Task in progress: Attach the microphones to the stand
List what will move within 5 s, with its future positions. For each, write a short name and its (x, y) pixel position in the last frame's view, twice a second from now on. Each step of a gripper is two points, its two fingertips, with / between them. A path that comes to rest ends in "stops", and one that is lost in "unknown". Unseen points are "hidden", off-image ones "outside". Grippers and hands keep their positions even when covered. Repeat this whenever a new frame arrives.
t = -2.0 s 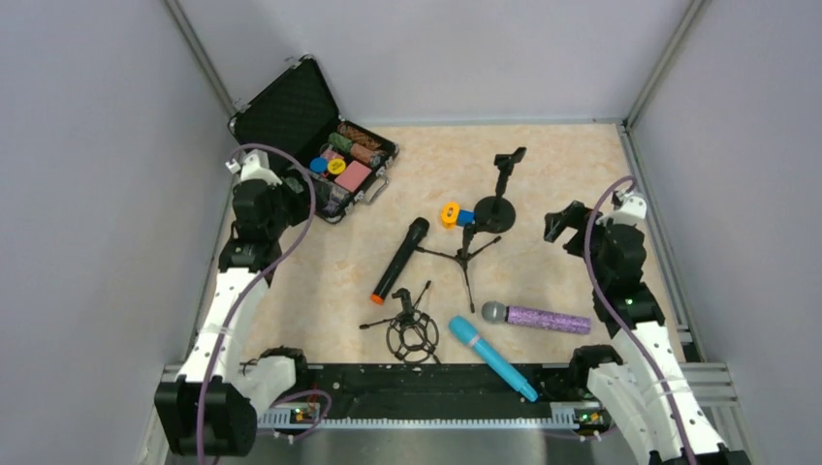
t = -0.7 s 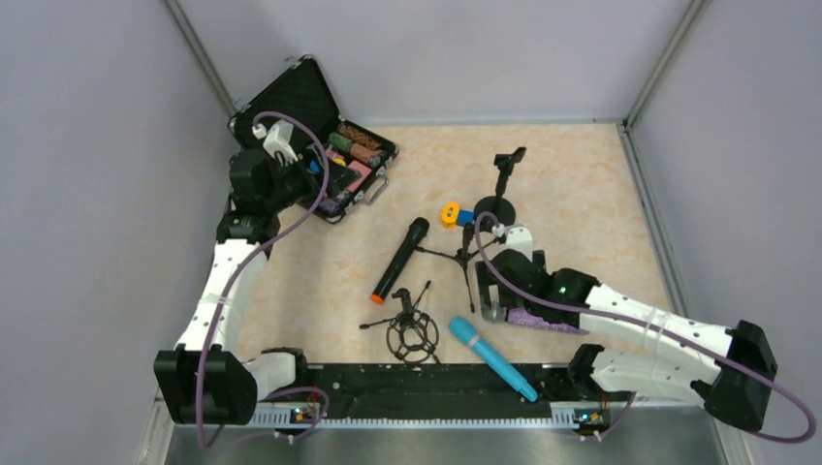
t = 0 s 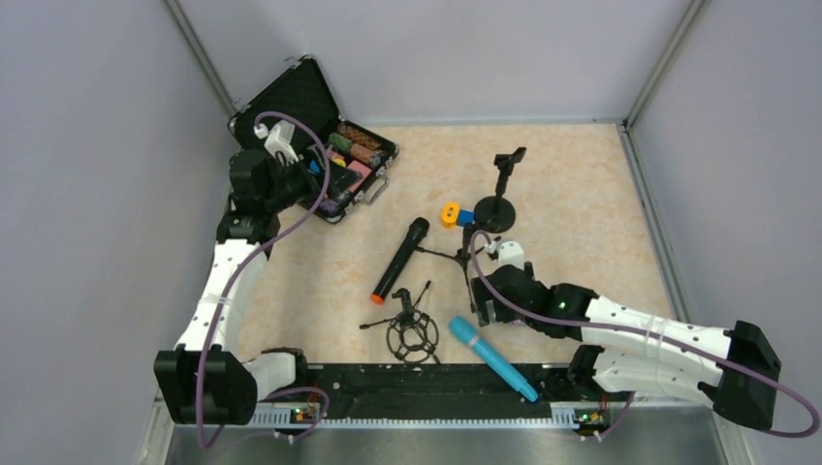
purple glitter microphone: (533, 316) hidden hidden hidden (549, 294) (549, 298) (549, 304) (547, 313) (551, 325) (560, 325) (563, 315)
robot's left gripper: (337, 181)/(360, 174) (338, 182)/(361, 175) (339, 182)/(361, 176) (338, 181)/(361, 176) (339, 181)/(361, 176) (342, 181)/(363, 179) (384, 195)/(406, 204) (464, 264)/(483, 287) (500, 312)/(509, 326) (508, 323)/(514, 333) (501, 303)/(514, 318)
robot's right gripper: (477, 308)/(510, 296) (479, 315)/(511, 303) (489, 305)/(519, 295) (493, 277)/(532, 275) (507, 264)/(543, 268) (497, 273)/(533, 270) (494, 279)/(529, 278) (509, 269)/(541, 280) (513, 275)/(543, 291) stops

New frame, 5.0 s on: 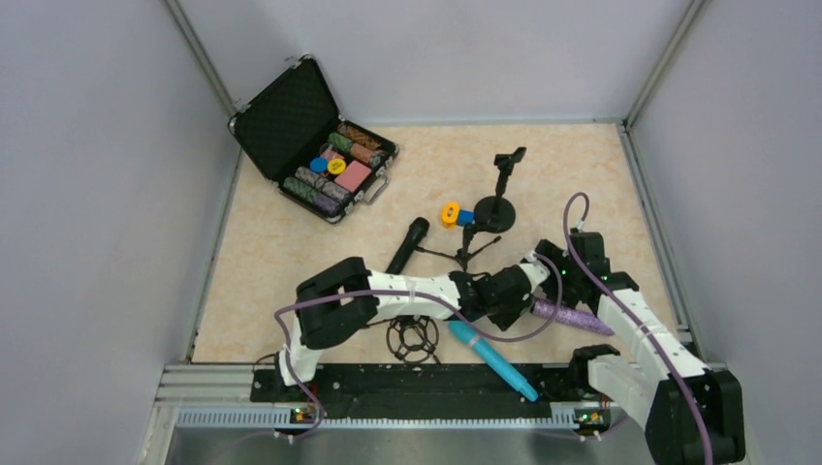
robot's left gripper: (501, 304)/(514, 318) (519, 314)/(525, 320) (524, 321)/(534, 334) (536, 334)/(544, 344) (515, 287)/(524, 292) (511, 282)/(521, 286) (509, 285)/(526, 296) (508, 281)/(528, 302) (450, 226)/(489, 245) (426, 215)/(464, 229) (426, 223)/(463, 238)
robot's right gripper: (517, 277)/(547, 294) (523, 276)/(554, 295) (523, 275)/(553, 294) (532, 267)/(563, 287) (530, 270)/(561, 289) (525, 272)/(554, 290) (520, 277)/(551, 293) (512, 285)/(545, 297) (512, 290)/(541, 296) (515, 281)/(542, 285) (507, 269)/(544, 272)

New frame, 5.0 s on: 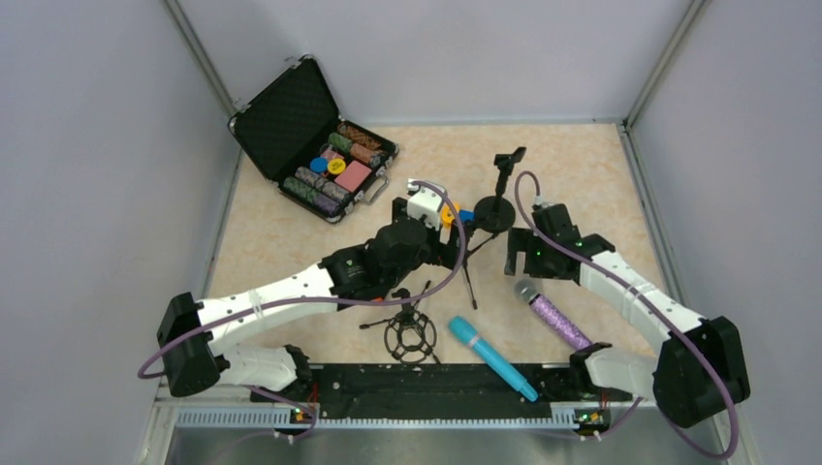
purple glitter microphone: (555, 316) (554, 319) (552, 320) (547, 309) (542, 286) (541, 284) (541, 283) (540, 280) (538, 272) (538, 242) (531, 215)
robot's left gripper: (426, 223)/(463, 238) (424, 225)/(460, 240) (417, 220)/(454, 235) (414, 222)/(451, 238) (412, 222)/(449, 238) (413, 224)/(449, 240) (413, 226)/(449, 242) (413, 227)/(449, 242) (413, 227)/(449, 242) (418, 228)/(454, 243) (460, 235)/(488, 255)
robot's right gripper: (507, 270)/(544, 273) (509, 305)/(547, 299) (517, 308)/(544, 302) (518, 282)/(540, 284) (535, 250)/(561, 261) (537, 243)/(568, 252) (532, 265)/(560, 271) (530, 276)/(545, 278) (529, 264)/(544, 267) (530, 226)/(546, 228) (520, 200)/(531, 195)

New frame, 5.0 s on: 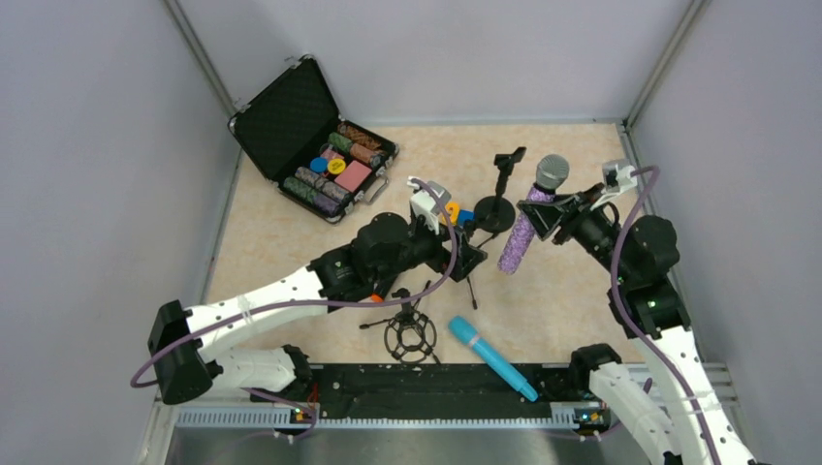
purple glitter microphone: (532, 215) (527, 215) (520, 214) (510, 214) (500, 215) (497, 217) (497, 223) (502, 228) (492, 230) (460, 242) (424, 266)
robot's left gripper: (457, 234)/(486, 254) (497, 252)/(514, 275) (504, 260)/(511, 272) (493, 260)/(502, 270) (479, 260)/(489, 269) (478, 261)/(487, 271) (462, 233)/(484, 248) (403, 183)/(429, 185) (363, 183)/(395, 182) (359, 192)/(392, 194) (362, 196)/(394, 198)
robot's right gripper: (520, 200)/(532, 195) (512, 205)/(519, 198) (511, 204)/(517, 198) (504, 207)/(513, 200) (490, 216)/(501, 206) (484, 210)/(486, 206) (485, 216)/(489, 213) (491, 218)/(496, 214) (481, 215)/(487, 207) (446, 239)/(450, 225) (410, 271)/(410, 252)

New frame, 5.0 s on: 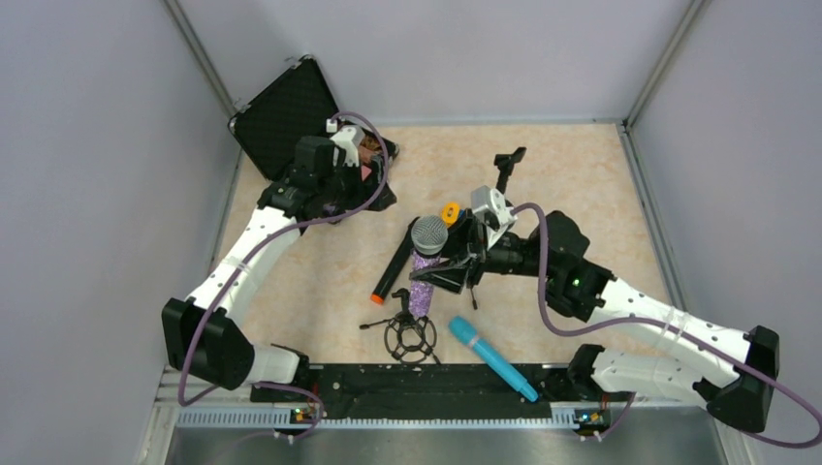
purple glitter microphone: (424, 266) (424, 284) (415, 292) (407, 300) (401, 309) (396, 317) (394, 325) (391, 324) (392, 311) stops
robot's right gripper: (409, 271)/(410, 252) (410, 297)/(406, 275) (399, 324)/(393, 302) (390, 316)/(387, 294) (389, 325)/(385, 303) (385, 333)/(381, 310) (383, 340)/(379, 317) (378, 337)/(376, 314) (375, 320)/(377, 297) stops

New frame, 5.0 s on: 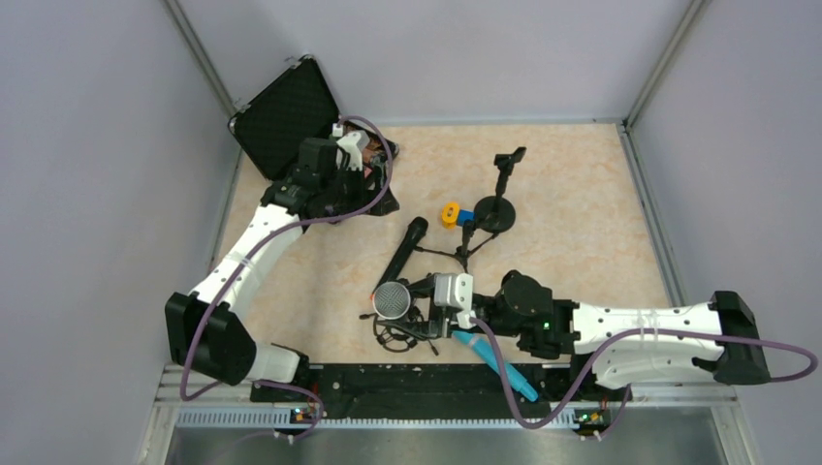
purple glitter microphone: (394, 307) (391, 309) (389, 313) (384, 310) (385, 307) (389, 304) (393, 306) (393, 306) (390, 304) (381, 298) (371, 293)
black tripod stand with ring shock mount: (399, 317) (397, 316) (398, 316) (396, 314) (395, 312) (397, 307) (398, 306) (398, 306) (397, 305) (392, 304) (388, 302)
robot's left gripper: (366, 203)/(397, 206) (366, 203)/(397, 206) (366, 203)/(397, 206) (366, 203)/(397, 206) (366, 203)/(397, 206) (365, 203)/(397, 206) (365, 203)/(397, 206) (364, 199)/(395, 203) (360, 191)/(392, 196) stops
robot's right gripper: (377, 316)/(380, 293) (373, 317)/(375, 295) (375, 326)/(377, 303) (368, 319)/(371, 298) (367, 315)/(372, 295) (378, 308)/(386, 290) (377, 318)/(393, 281) (393, 311)/(412, 270) (424, 291)/(433, 280) (418, 298)/(419, 297) (400, 302)/(400, 302)

